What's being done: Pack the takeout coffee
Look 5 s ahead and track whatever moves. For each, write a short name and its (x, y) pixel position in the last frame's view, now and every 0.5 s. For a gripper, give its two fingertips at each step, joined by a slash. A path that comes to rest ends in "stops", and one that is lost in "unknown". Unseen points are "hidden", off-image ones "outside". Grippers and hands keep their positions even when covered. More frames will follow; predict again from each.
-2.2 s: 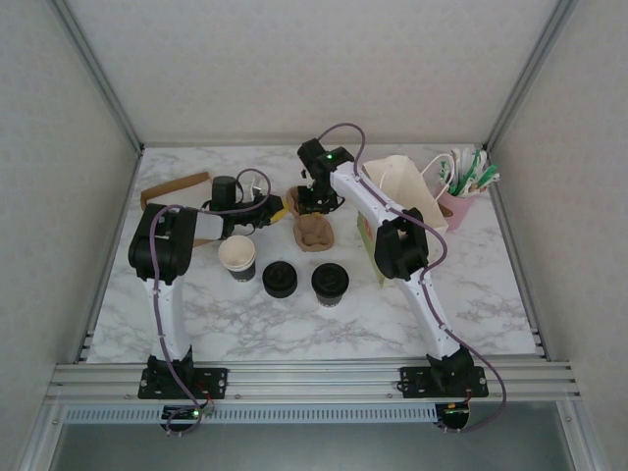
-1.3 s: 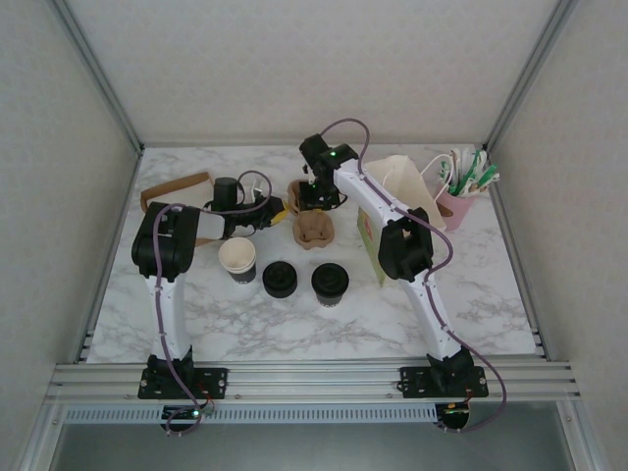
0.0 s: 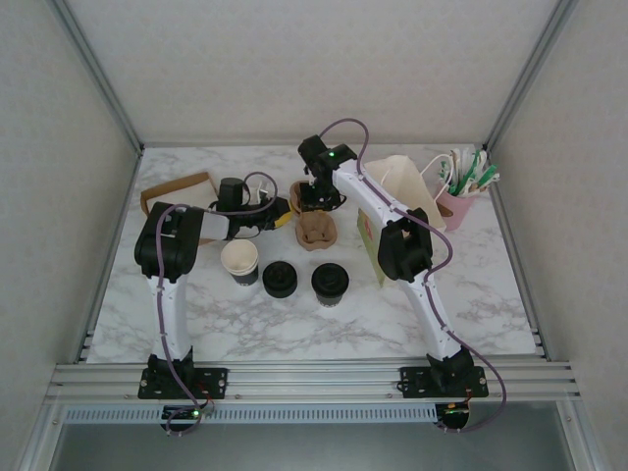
brown pulp cup carrier: (313, 215) (313, 213) (314, 210) (314, 208) (310, 186) (299, 182) (348, 176) (391, 171) (415, 173) (423, 175) (416, 180)
robot's left gripper: (291, 216)/(295, 210) (294, 216)/(297, 210) (294, 217)/(298, 212) (294, 216)/(298, 211) (293, 208)/(297, 203) (290, 195)/(295, 189) (286, 183)/(293, 177) (315, 165)/(326, 161) (352, 165)/(365, 164) (377, 174)/(384, 175) (375, 192)/(375, 192)
robot's right gripper: (309, 210)/(317, 210) (309, 208)/(316, 209) (309, 206)/(317, 206) (311, 204)/(318, 204) (305, 184)/(313, 184) (294, 177)/(303, 176) (322, 169)/(332, 167) (390, 168)/(402, 168) (421, 168)/(433, 170) (419, 170)/(430, 172) (410, 174)/(421, 176)

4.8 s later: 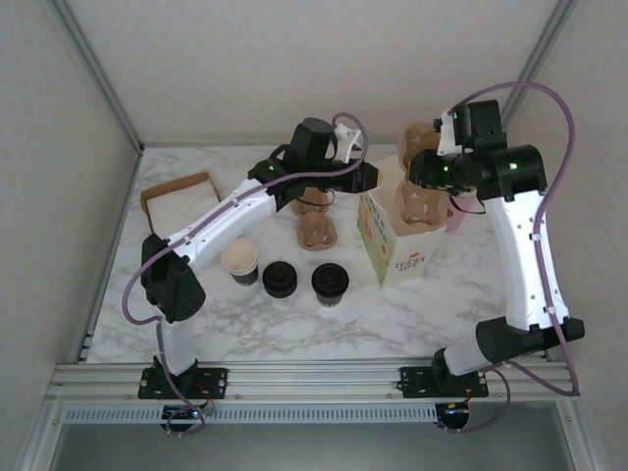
brown pulp cup carrier: (422, 177) (411, 180) (407, 185) (403, 189) (398, 192) (399, 198) (399, 200) (400, 203) (399, 212) (397, 219) (395, 223)
robot's left gripper: (380, 179)/(382, 179) (364, 192)/(364, 192) (355, 187)/(355, 187) stops
robot's right gripper: (416, 172)/(428, 174) (405, 174)/(416, 175) (402, 179)/(412, 180) (397, 184)/(408, 185) (392, 188)/(403, 189) (395, 197)/(405, 198) (392, 201)/(402, 202) (393, 205)/(403, 205) (391, 218)/(401, 218) (386, 230)/(396, 230) (383, 233)/(396, 233)

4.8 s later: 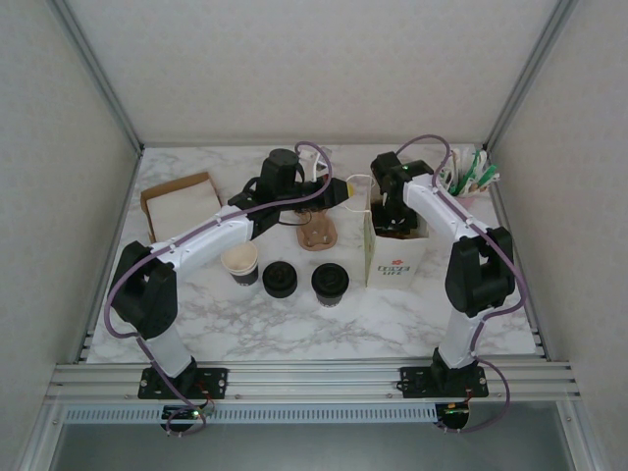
robot's left gripper: (352, 191)/(352, 191) (352, 191)/(352, 191) (342, 183)/(342, 183) (335, 185)/(346, 180) (331, 175)/(350, 168) (306, 174)/(328, 173) (277, 204)/(300, 204) (268, 213)/(293, 211) (254, 225)/(280, 222) (255, 232)/(279, 226) (259, 233)/(281, 227)
robot's right gripper: (384, 233)/(395, 233) (381, 233)/(398, 233) (373, 217)/(394, 217) (371, 206)/(398, 206) (377, 185)/(417, 187) (393, 192)/(434, 196) (382, 214)/(417, 217) (348, 242)/(379, 235) (331, 262)/(362, 248) (320, 274)/(351, 259) (319, 278)/(348, 263)

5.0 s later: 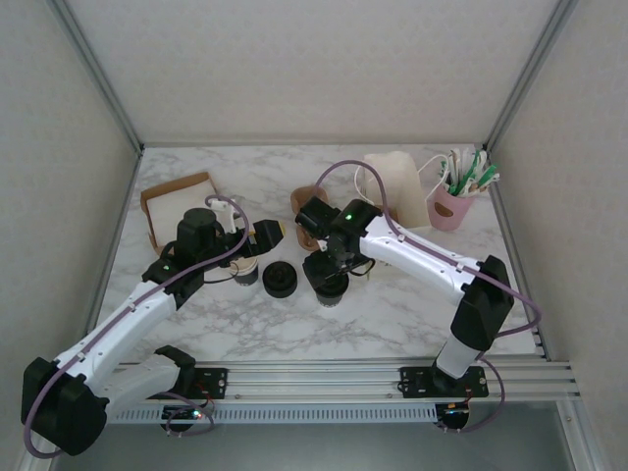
black lidded coffee cup: (330, 285) (330, 285) (330, 285) (330, 285) (330, 285) (330, 285) (333, 270) (349, 237) (374, 209) (404, 197) (404, 195)
robot's left gripper: (259, 233)/(281, 227) (260, 234)/(282, 226) (260, 233)/(282, 226) (260, 233)/(282, 226) (260, 234)/(282, 226) (260, 234)/(282, 227) (261, 227)/(283, 220) (266, 216)/(288, 208) (276, 203)/(298, 196) (295, 170)/(317, 165) (329, 151)/(344, 151)
robot's right gripper: (319, 278)/(348, 263) (316, 282)/(344, 268) (317, 283)/(344, 270) (317, 284)/(343, 270) (317, 284)/(342, 271) (318, 284)/(342, 272) (322, 271)/(347, 260) (338, 239)/(365, 229) (372, 211)/(402, 204) (408, 194)/(441, 192) (400, 192)/(430, 190)

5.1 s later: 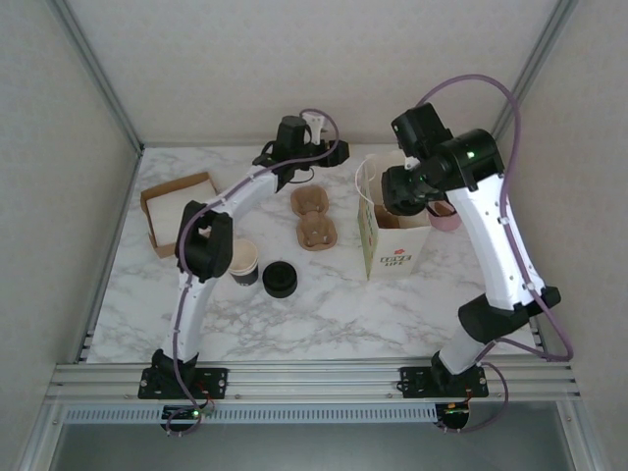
brown pulp cup carrier: (389, 230) (389, 230) hidden hidden hidden (395, 256) stops
printed paper bag: (394, 216) (394, 216) (394, 216) (397, 226) (400, 237) (402, 247) (403, 249) stops
black lidded coffee cup: (404, 194) (398, 201) (399, 210) (403, 222) (407, 235) (410, 247) stops
robot's left gripper: (336, 149)/(350, 149) (356, 157)/(367, 159) (367, 166)/(375, 169) (360, 194)/(367, 195) (357, 203)/(364, 205) (345, 200)/(353, 202) (330, 206)/(342, 209) (330, 220)/(346, 226) (338, 234)/(352, 243) stops
robot's right gripper: (395, 192)/(425, 189) (389, 195)/(417, 192) (388, 210)/(415, 206) (394, 230)/(422, 226) (396, 249)/(423, 245) (398, 256)/(426, 251) (400, 253)/(429, 250) (401, 256)/(429, 253) (401, 254)/(428, 252) stops

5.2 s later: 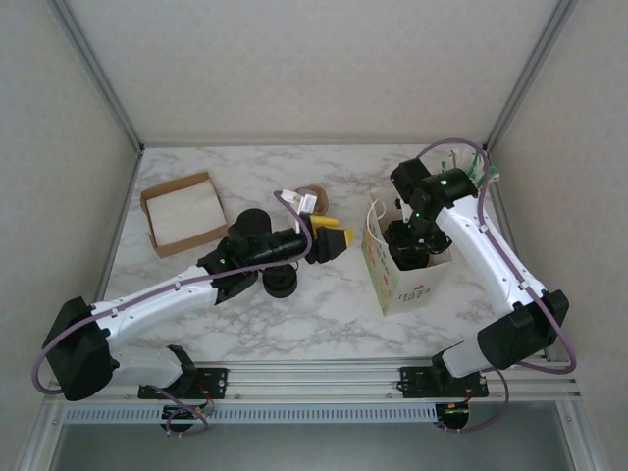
robot's left gripper: (338, 223)/(352, 232) (349, 215)/(362, 224) (354, 217)/(366, 226) (362, 217)/(373, 226) stops

